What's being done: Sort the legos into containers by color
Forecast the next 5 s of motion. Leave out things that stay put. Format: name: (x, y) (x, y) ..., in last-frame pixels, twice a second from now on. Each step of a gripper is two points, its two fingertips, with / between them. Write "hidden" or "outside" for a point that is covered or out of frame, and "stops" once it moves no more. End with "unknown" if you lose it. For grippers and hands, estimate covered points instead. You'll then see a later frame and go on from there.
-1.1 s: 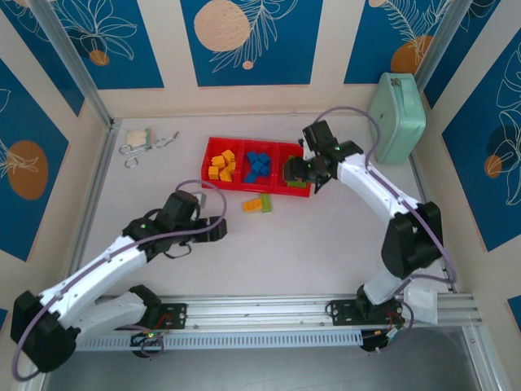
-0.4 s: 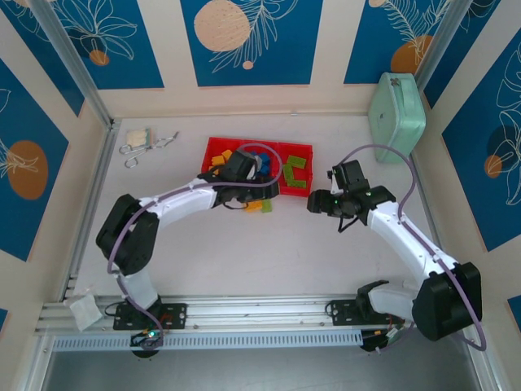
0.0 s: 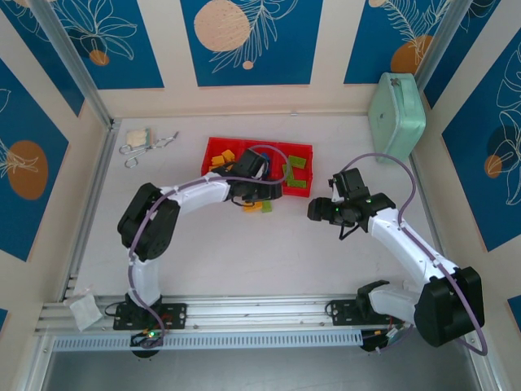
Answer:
orange lego brick: (252, 205) (246, 209) (229, 213) stops
robot's left gripper: (263, 197)/(279, 194) (252, 202)/(267, 201) (233, 197)/(251, 196) (250, 199)/(273, 201) (249, 202)/(274, 205) (253, 204)/(270, 205) (254, 209)/(263, 210) (251, 206)/(258, 206) (273, 179)/(280, 180) (290, 176)/(298, 176) (287, 171)/(308, 174)
robot's right gripper: (314, 212)/(334, 216) (314, 214)/(333, 217) (310, 219)/(330, 222) (308, 214)/(335, 218) (319, 207)/(347, 214) (318, 208)/(346, 215) (317, 209)/(345, 216) (316, 209)/(344, 216) (318, 208)/(346, 215) (321, 212)/(349, 219) (321, 215)/(349, 222)

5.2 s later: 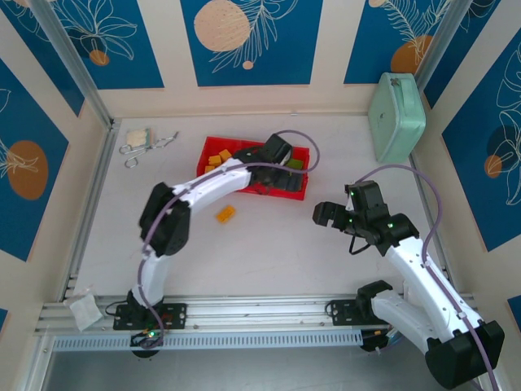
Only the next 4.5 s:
orange lego brick: (225, 214) (225, 214) (225, 214) hidden hidden hidden hidden hidden (219, 164) (219, 164)
robot's left gripper: (268, 177)/(294, 183) (214, 213)/(239, 228) (207, 207)/(228, 216) (218, 213)/(234, 220) (221, 214)/(228, 217) (205, 183)/(213, 184) (210, 160)/(218, 160) (205, 163)/(224, 161) (183, 174)/(210, 175) (171, 188)/(200, 191)
robot's right gripper: (320, 214)/(348, 221) (318, 212)/(346, 219) (317, 213)/(345, 220) (318, 213)/(346, 220) (318, 213)/(346, 220) (318, 209)/(346, 215) (318, 209)/(346, 214) (317, 209)/(346, 214) (335, 189)/(365, 196) (339, 193)/(366, 196)

